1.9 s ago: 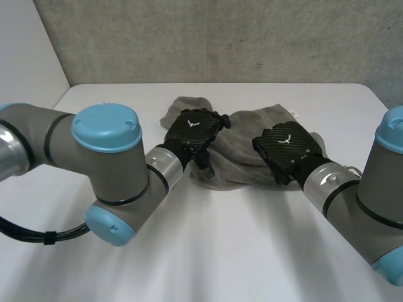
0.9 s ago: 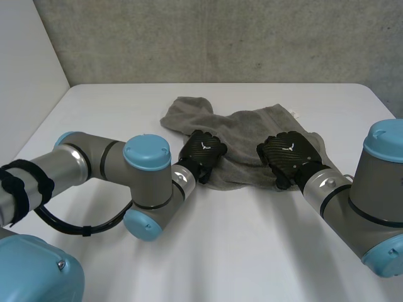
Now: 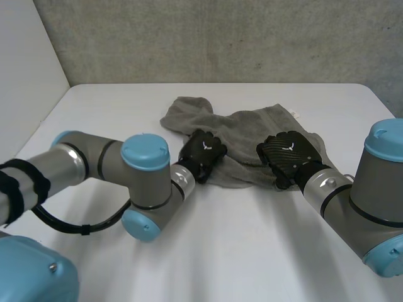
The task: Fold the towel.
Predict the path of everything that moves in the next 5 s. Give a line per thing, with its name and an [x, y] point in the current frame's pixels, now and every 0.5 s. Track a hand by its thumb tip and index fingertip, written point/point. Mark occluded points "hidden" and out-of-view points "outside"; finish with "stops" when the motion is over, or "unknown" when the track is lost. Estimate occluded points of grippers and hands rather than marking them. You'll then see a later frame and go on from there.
gray towel: [242, 144] [224, 166] [222, 172] [219, 173] [215, 174] stops
left hand: [203, 181]/[218, 164] [150, 189]/[167, 165] [183, 165]/[195, 140] [172, 166]/[191, 123] [161, 188]/[182, 135] [155, 205]/[175, 149] [135, 242]/[157, 179] [166, 230]/[181, 177] [164, 218]/[176, 170] [163, 213]/[173, 167] [163, 213]/[173, 167]
right hand: [280, 187]/[264, 162] [278, 189]/[259, 164] [278, 207]/[253, 174] [290, 224]/[264, 186] [291, 232]/[266, 192] [279, 235]/[253, 194] [253, 225]/[229, 184] [295, 237]/[271, 198] [297, 230]/[275, 193] stops

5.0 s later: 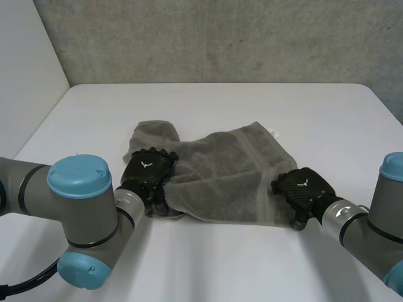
gray towel: [213, 174] [213, 172] [211, 171] [210, 165] [224, 151] [229, 143] [230, 135] [220, 125] [225, 139] [232, 146] [236, 149]
left hand: [163, 213]/[173, 167] [163, 213]/[173, 169] [163, 212]/[172, 170] [161, 206]/[170, 170] [154, 181]/[161, 163] [141, 134]/[149, 117] [128, 101]/[137, 81] [118, 139]/[128, 117] [126, 165]/[144, 127] [131, 178]/[150, 146] [137, 189]/[155, 161]
right hand: [297, 228]/[276, 192] [296, 217]/[279, 189] [296, 202]/[281, 182] [307, 176]/[294, 155] [342, 129]/[333, 109] [335, 98]/[325, 77] [323, 85]/[312, 64] [321, 135]/[308, 118] [348, 165]/[335, 147] [367, 166]/[356, 148] [376, 165]/[367, 146]

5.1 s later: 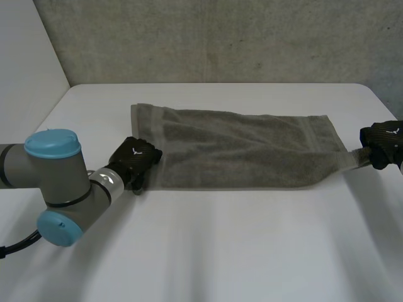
gray towel: [236, 149] [236, 149] [236, 150] [237, 157] [236, 165] [231, 174] [230, 170] stops
left hand: [138, 191]/[156, 162] [138, 182]/[153, 160] [137, 179]/[149, 162] [107, 156]/[119, 138] [98, 148]/[109, 131] [120, 164]/[128, 148] [123, 155]/[132, 135] [116, 146]/[128, 111] [117, 156]/[131, 118] [118, 165]/[134, 126] [115, 184]/[132, 142]
right hand: [375, 165]/[366, 147] [375, 168]/[365, 149] [374, 169]/[364, 150] [385, 142]/[373, 125] [380, 134]/[368, 118] [349, 155]/[339, 140] [341, 159]/[331, 137] [356, 133]/[339, 98] [346, 150]/[328, 112] [336, 166]/[316, 127] [354, 194]/[332, 154]

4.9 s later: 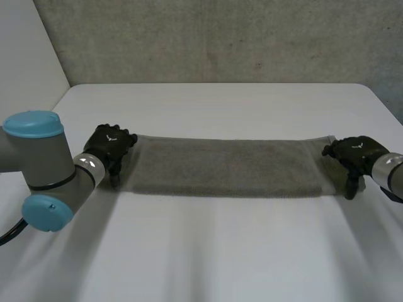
gray towel: [230, 167] [230, 167] [230, 167] [230, 167] [248, 168] [244, 169] [229, 171] [217, 173] [197, 171] [185, 171] [184, 173]
left hand: [115, 186]/[133, 144] [115, 177]/[131, 133] [113, 170]/[126, 121] [118, 175]/[133, 125] [118, 174]/[132, 122] [124, 154]/[132, 97] [144, 150]/[153, 89] [163, 161]/[177, 99] [149, 155]/[163, 90] [149, 153]/[158, 87] [161, 154]/[161, 91]
right hand: [349, 197]/[326, 154] [372, 181]/[356, 152] [389, 179]/[372, 153] [350, 196]/[337, 175] [382, 180]/[370, 162] [303, 153]/[285, 131] [259, 156]/[234, 128] [268, 182]/[239, 149] [201, 189]/[177, 162] [181, 187]/[157, 153] [212, 179]/[184, 128]

